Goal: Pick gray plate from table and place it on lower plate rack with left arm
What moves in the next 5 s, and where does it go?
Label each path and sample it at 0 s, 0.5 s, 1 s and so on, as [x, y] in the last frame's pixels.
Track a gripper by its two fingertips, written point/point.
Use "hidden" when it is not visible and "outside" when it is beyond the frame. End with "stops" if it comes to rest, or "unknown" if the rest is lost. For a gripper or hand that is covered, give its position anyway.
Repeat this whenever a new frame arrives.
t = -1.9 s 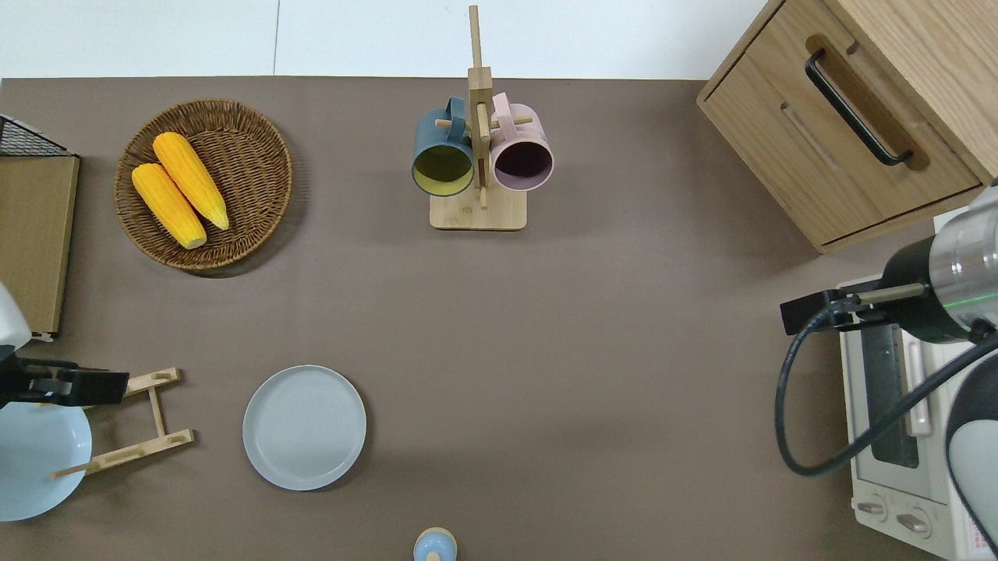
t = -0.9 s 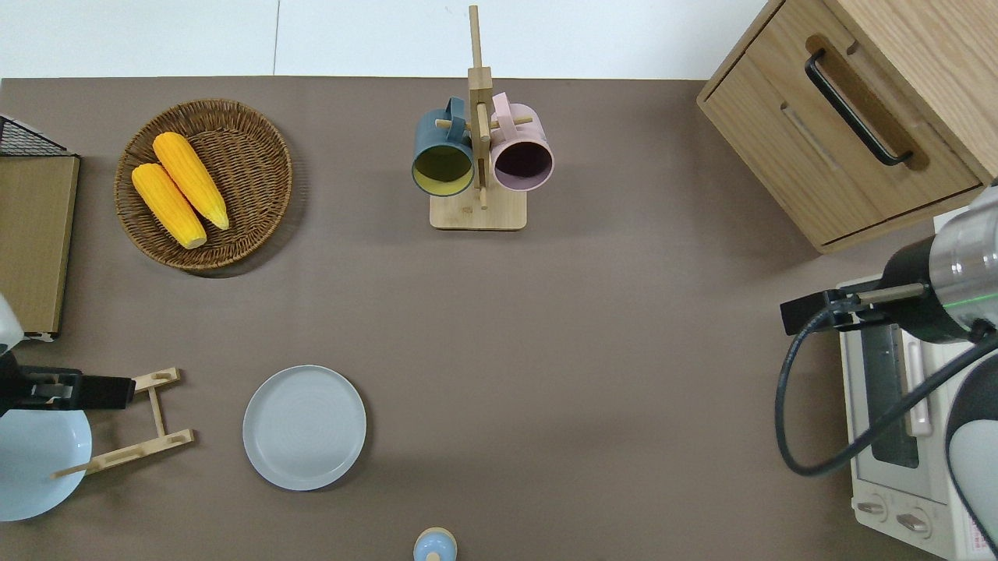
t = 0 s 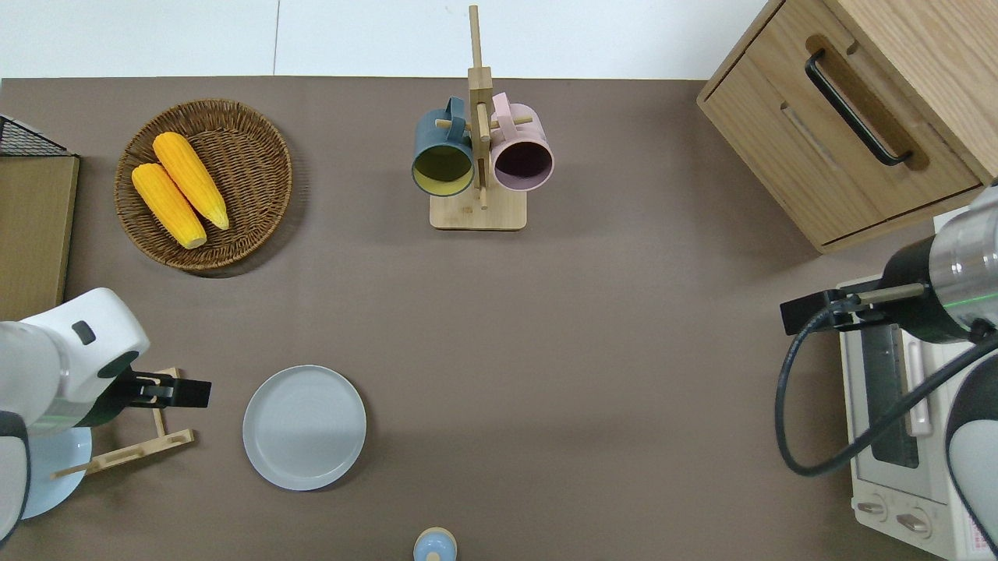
gray plate: [304, 427] [304, 427] [304, 427] [304, 427] [304, 427] [304, 427] [304, 427] [306, 425] [302, 424] [296, 423] [267, 416]
robot's left gripper: [202, 397]/[129, 392] [237, 405]/[171, 400] [262, 414]/[202, 410] [273, 414]/[216, 409] [283, 412]/[228, 407] [281, 411]/[235, 408] [263, 407]/[255, 407] [258, 414]/[254, 413] [244, 421]/[242, 420] [225, 416]/[223, 416] [197, 412]/[194, 412]

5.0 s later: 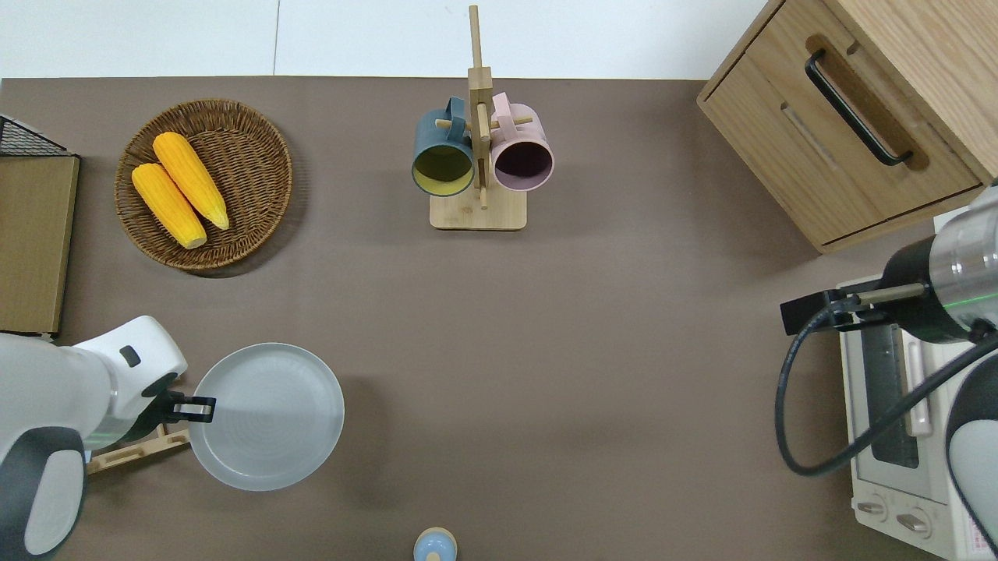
gray plate: [267, 416] [232, 410] [184, 408] [131, 408] [78, 408] [51, 407] [51, 404] hidden hidden hidden hidden
robot's left gripper: [197, 412]/[194, 412] [151, 408]/[148, 408] [123, 405]/[120, 405] [47, 408]/[43, 408] outside outside outside outside [7, 443]/[3, 444] [32, 442]/[29, 443] [52, 438]/[46, 440]

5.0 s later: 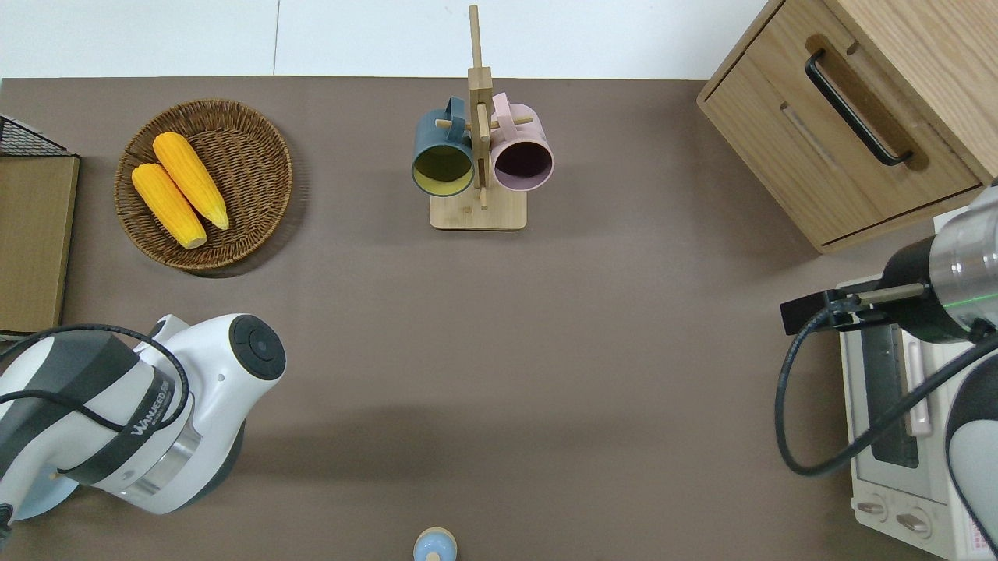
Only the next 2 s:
robot's left gripper: [52, 438]/[46, 440] [80, 426]/[19, 441] [130, 372]/[34, 393] [176, 349]/[81, 372] [173, 341]/[79, 346]

